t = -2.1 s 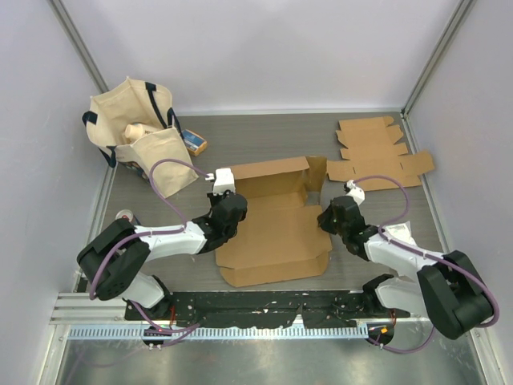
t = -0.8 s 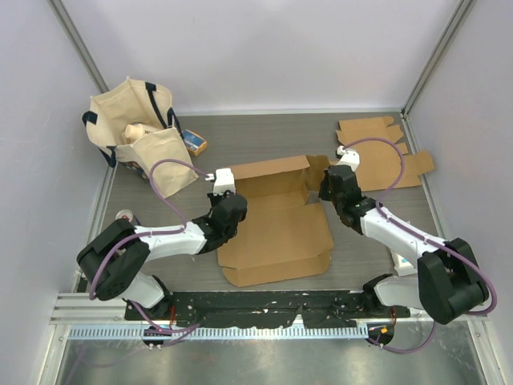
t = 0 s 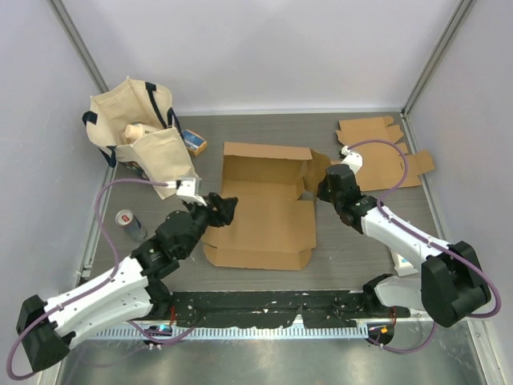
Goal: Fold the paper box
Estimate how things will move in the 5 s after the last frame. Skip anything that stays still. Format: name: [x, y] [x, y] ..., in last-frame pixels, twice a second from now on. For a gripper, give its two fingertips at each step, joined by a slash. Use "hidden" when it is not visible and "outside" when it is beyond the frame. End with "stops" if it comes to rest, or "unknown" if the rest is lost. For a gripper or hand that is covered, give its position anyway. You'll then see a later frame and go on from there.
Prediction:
brown cardboard box: [264, 206] [250, 183] [248, 179] [248, 179] [253, 181] [255, 184] stops
robot's left gripper: [222, 196]/[238, 198] [296, 217]/[297, 218] [294, 216]/[297, 217] [281, 204]/[282, 204] [283, 213]/[284, 213] [289, 213]/[289, 213] stops
robot's right gripper: [320, 186]/[321, 186] [316, 186]/[317, 186] [315, 184]/[315, 184] [315, 183]/[316, 183] [307, 184]/[307, 185] [285, 180]/[294, 183] [284, 185]/[299, 184] [338, 180]/[352, 184] [305, 187]/[319, 185] [286, 181]/[301, 175] [297, 169]/[306, 168]

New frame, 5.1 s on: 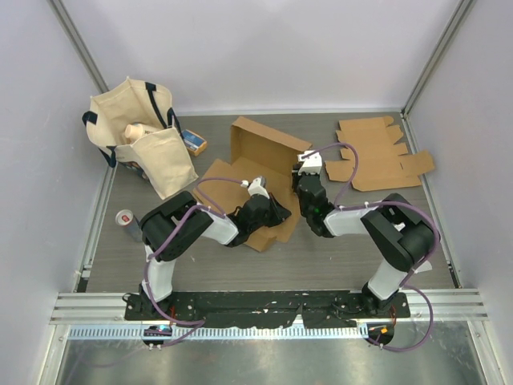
brown cardboard box: [255, 184] [256, 201] [268, 215] [269, 219] [269, 220] [268, 221] [264, 229] stops
robot's left gripper: [289, 212]/[289, 212] [255, 198]/[267, 197] [199, 200]/[218, 195] [211, 191]/[223, 190] [216, 190]/[217, 190] [216, 190]/[218, 190] [212, 192]/[224, 189] [215, 194]/[224, 192] [217, 194]/[223, 193] [204, 193]/[223, 189] [211, 202]/[226, 204]
robot's right gripper: [298, 168]/[306, 168] [296, 168]/[298, 167] [295, 172]/[297, 171] [294, 174]/[296, 174] [292, 171]/[294, 171] [286, 178]/[307, 174] [290, 201]/[312, 196] [293, 202]/[307, 199] [297, 194]/[298, 193] [287, 202]/[311, 198] [320, 217]/[343, 227]

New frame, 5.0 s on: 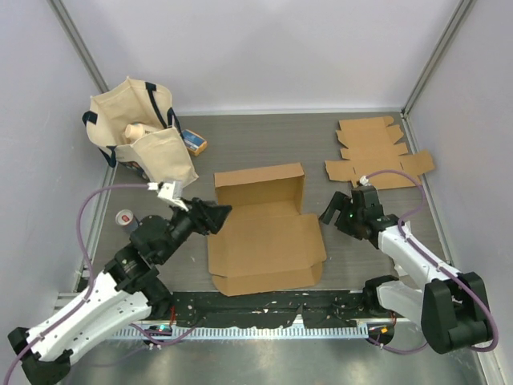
brown cardboard box: [264, 230] [263, 227] [259, 221] [257, 212] [260, 192] [261, 199] [262, 205] [263, 202] [268, 208] [267, 216] [269, 205]
robot's left gripper: [217, 202]/[232, 206] [295, 246]/[305, 267] [297, 256]/[301, 277] [296, 248]/[296, 248] [272, 133]/[273, 133] [240, 145]/[240, 145] [228, 150]/[228, 150] [201, 180]/[217, 155] [236, 148]/[253, 175] [261, 155]/[265, 174] [251, 173]/[252, 174]
robot's right gripper: [320, 219]/[341, 229] [313, 237]/[316, 239] [309, 234]/[309, 234] [318, 193]/[337, 203] [345, 148]/[369, 153] [276, 190]/[296, 169] [269, 172]/[277, 163] [281, 164]/[281, 163] [279, 170]/[279, 170] [278, 174]/[278, 174] [299, 164]/[325, 151]

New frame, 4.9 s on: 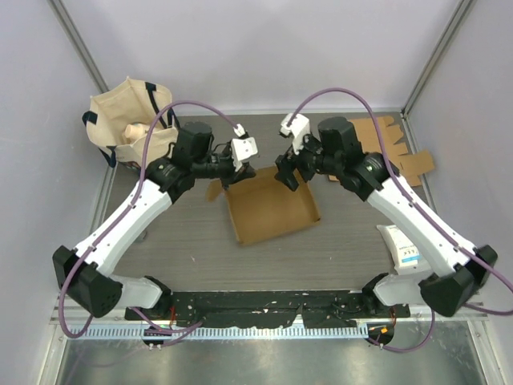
brown cardboard box: [269, 204] [272, 208] [277, 213] [279, 218] [280, 218] [280, 220] [281, 222] [281, 222] [281, 210] [279, 209] [274, 211]
white plastic packet: [402, 248] [402, 248] [386, 244] [356, 237] [352, 237] [352, 237] [353, 231] [357, 225] [324, 214] [285, 224] [268, 239]
robot's left gripper: [255, 173]/[255, 173] [254, 170]/[255, 170] [270, 185]/[270, 185] [268, 183]/[268, 183] [268, 184]/[268, 184] [269, 185]/[269, 185] [271, 187]/[271, 187] [273, 189]/[273, 189] [277, 178]/[278, 178] [274, 179]/[274, 179] [266, 177]/[266, 177]
robot's right gripper: [277, 175]/[294, 155] [408, 150]/[434, 171] [420, 210]/[430, 234] [339, 202]/[354, 221] [369, 215]/[381, 240] [342, 222]/[348, 248] [345, 218]/[350, 244] [350, 220]/[354, 230] [329, 209]/[337, 216] [295, 196]/[317, 200] [313, 197]/[332, 196]

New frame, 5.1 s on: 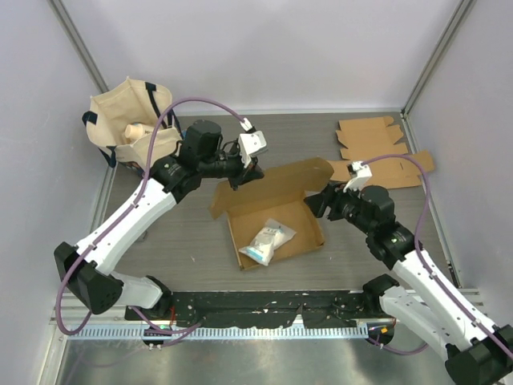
brown cardboard box: [273, 211] [273, 214] [273, 211] [276, 217] [270, 225] [269, 225] [269, 222] [269, 219] [269, 194] [269, 188] [269, 196]
white plastic packet: [267, 241] [269, 248] [274, 232] [279, 236] [271, 244] [270, 245] [270, 245] [269, 243] [269, 222] [269, 214] [269, 216]
robot's left gripper: [265, 175]/[265, 176] [265, 174]/[265, 175] [265, 175]/[265, 175] [265, 177]/[265, 177] [260, 181]/[260, 182] [253, 160]/[261, 180] [189, 175]/[218, 188] [203, 183]/[220, 190] [220, 173]/[220, 173] [225, 151]/[226, 151] [223, 162]/[224, 162]
robot's right gripper: [305, 200]/[320, 198] [268, 256]/[271, 253] [275, 222]/[290, 217] [325, 197]/[348, 195] [307, 203]/[325, 194] [311, 193]/[314, 191] [313, 189]/[314, 189] [314, 189]/[315, 189] [314, 169]/[314, 169] [315, 154]/[315, 154] [314, 165]/[315, 166]

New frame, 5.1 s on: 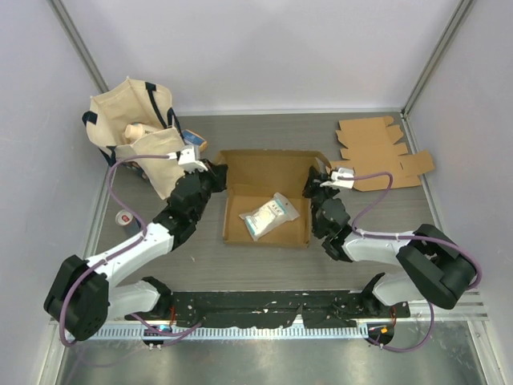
brown cardboard box: [269, 197] [267, 206] [261, 212] [255, 219] [254, 220] [251, 222] [252, 220] [256, 224] stops
white plastic packet: [269, 216] [270, 216] [266, 220] [259, 225] [258, 226] [260, 227] hidden hidden hidden hidden hidden
robot's left gripper: [223, 164]/[224, 164] [222, 176]/[223, 176] [219, 180]/[220, 180] [219, 182]/[220, 182] [218, 183]/[219, 183] [194, 196]/[213, 194] [189, 186]/[206, 185] [236, 218]/[246, 217] [216, 189]/[239, 186] [210, 215]/[229, 210] [220, 214]/[229, 212]
robot's right gripper: [314, 167]/[315, 167] [310, 183]/[316, 184] [298, 205]/[321, 205] [304, 198]/[324, 191] [254, 205]/[266, 188] [250, 216]/[255, 207] [249, 253]/[259, 235] [270, 235]/[281, 230] [286, 232]/[299, 230] [301, 225]/[314, 226] [298, 222]/[308, 225]

